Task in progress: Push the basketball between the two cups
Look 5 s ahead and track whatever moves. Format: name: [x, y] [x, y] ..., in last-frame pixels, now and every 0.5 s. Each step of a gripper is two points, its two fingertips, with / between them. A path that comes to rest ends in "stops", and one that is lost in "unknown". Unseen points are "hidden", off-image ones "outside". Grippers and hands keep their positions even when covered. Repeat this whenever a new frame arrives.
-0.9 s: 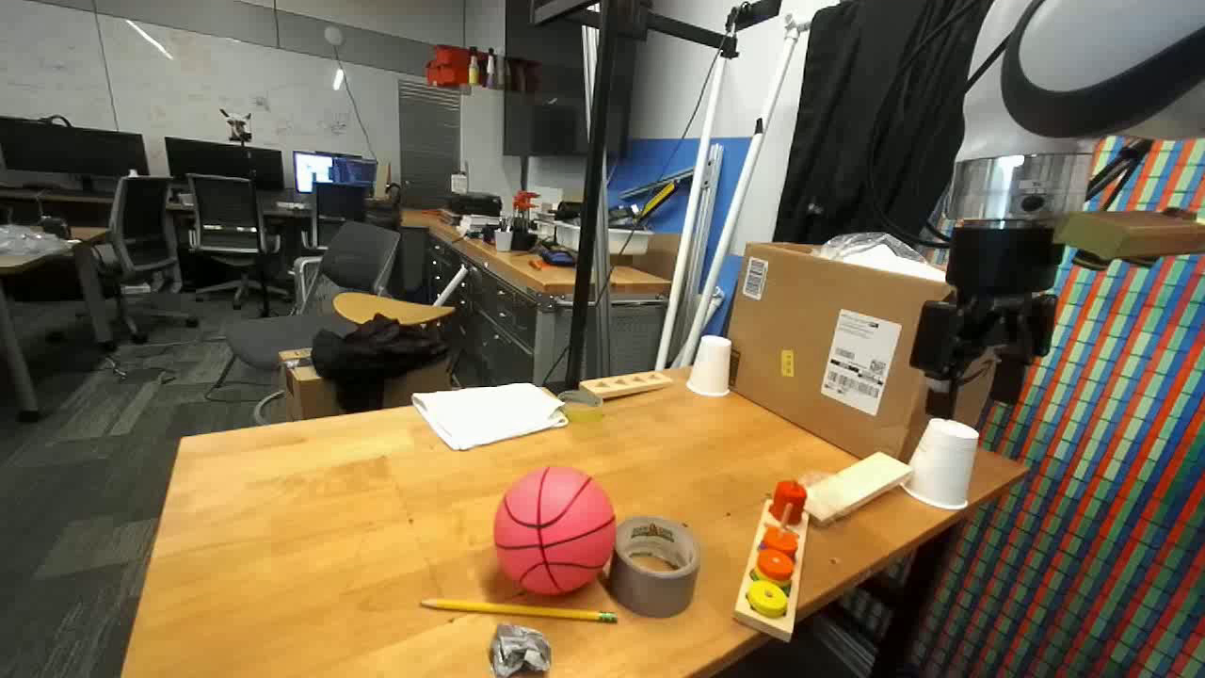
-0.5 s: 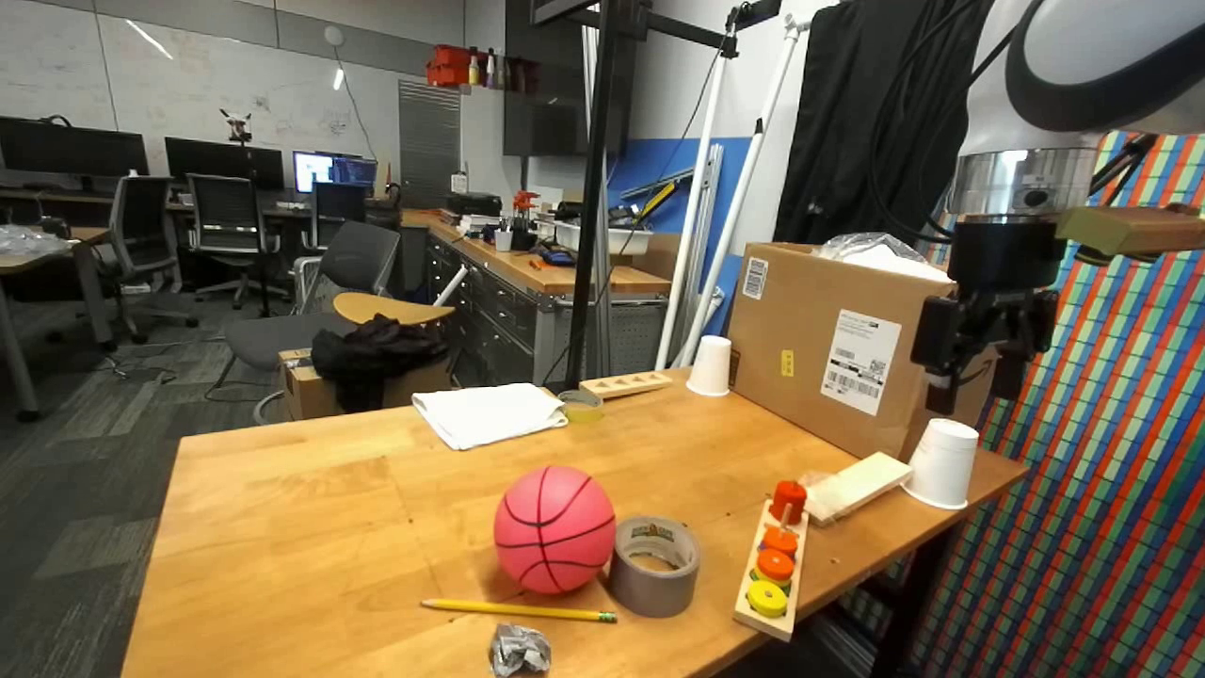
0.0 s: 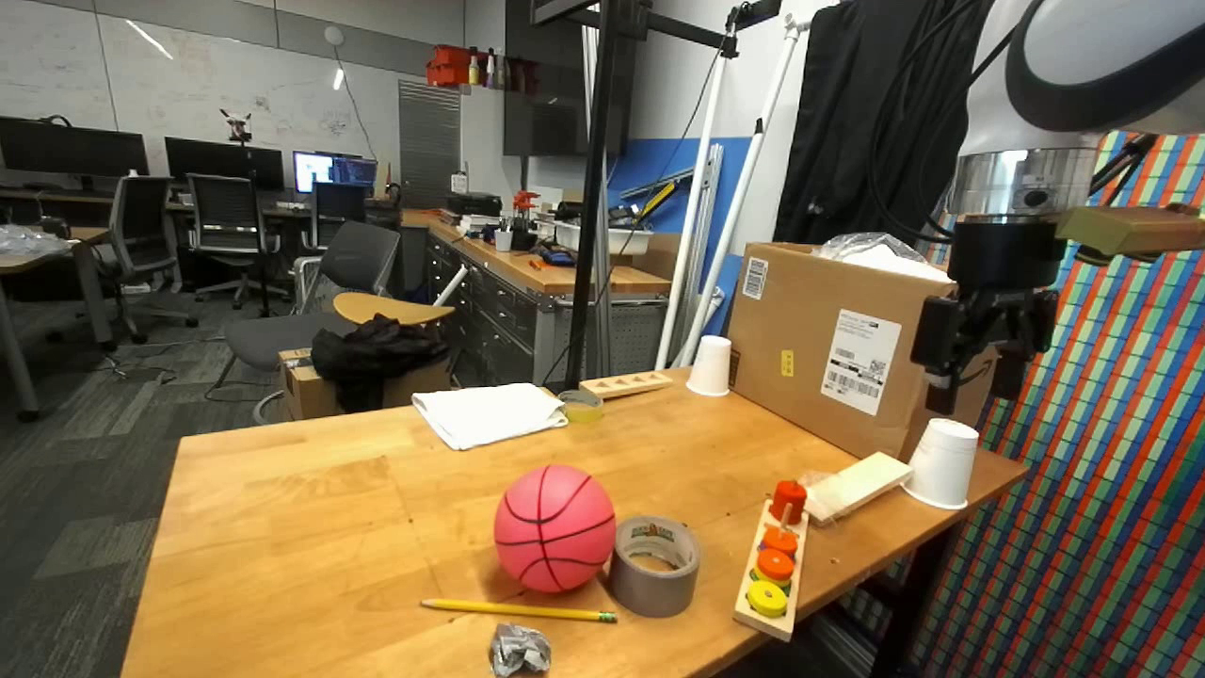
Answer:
pink basketball: [555, 529] [555, 527] [555, 524] [557, 518] [559, 513] [569, 500] [585, 483] [602, 468] [592, 477] [640, 469] [720, 444]
gripper: [1003, 395]/[944, 410] [1003, 395]/[944, 410] [1003, 395]/[944, 410] [960, 411]/[907, 435] [868, 435]/[838, 482] [770, 454]/[767, 526] [625, 431]/[638, 509] [446, 459]/[471, 539] [464, 470]/[508, 514] [606, 458]/[650, 487] [728, 363]/[781, 391]

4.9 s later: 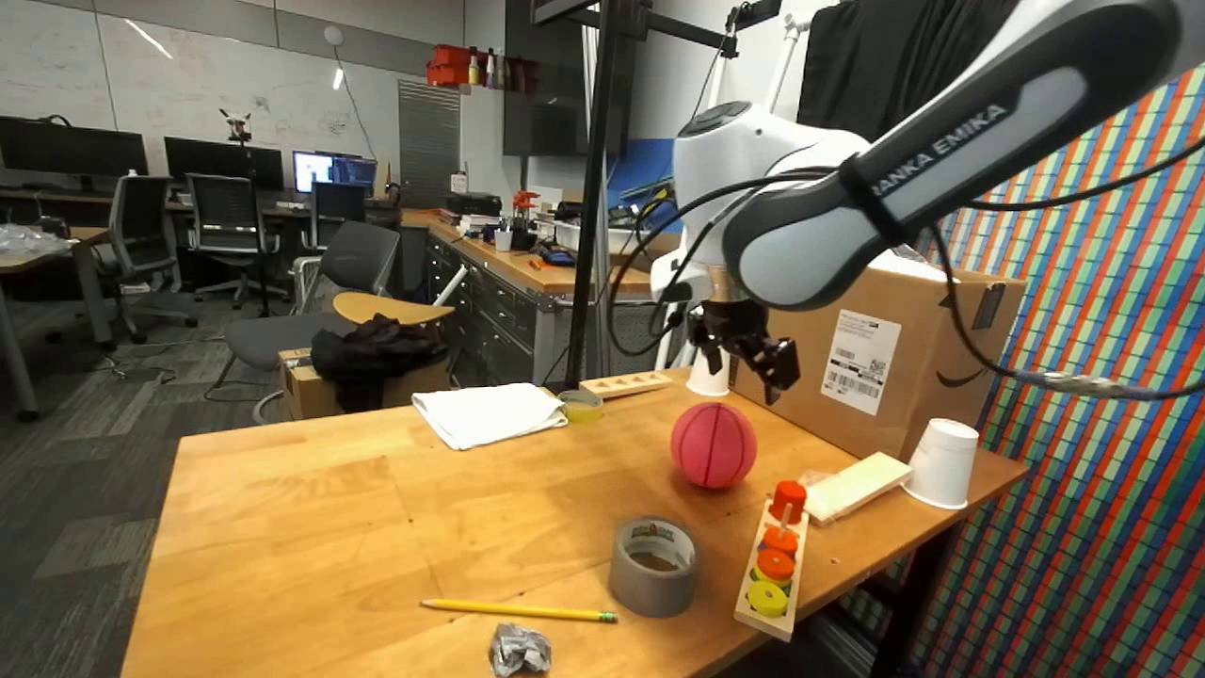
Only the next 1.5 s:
pink basketball: [714, 446] [764, 431] [806, 418] [764, 420]
gripper: [716, 372]/[768, 399] [785, 359]/[838, 406] [765, 375]/[799, 441] [753, 383]/[775, 453]

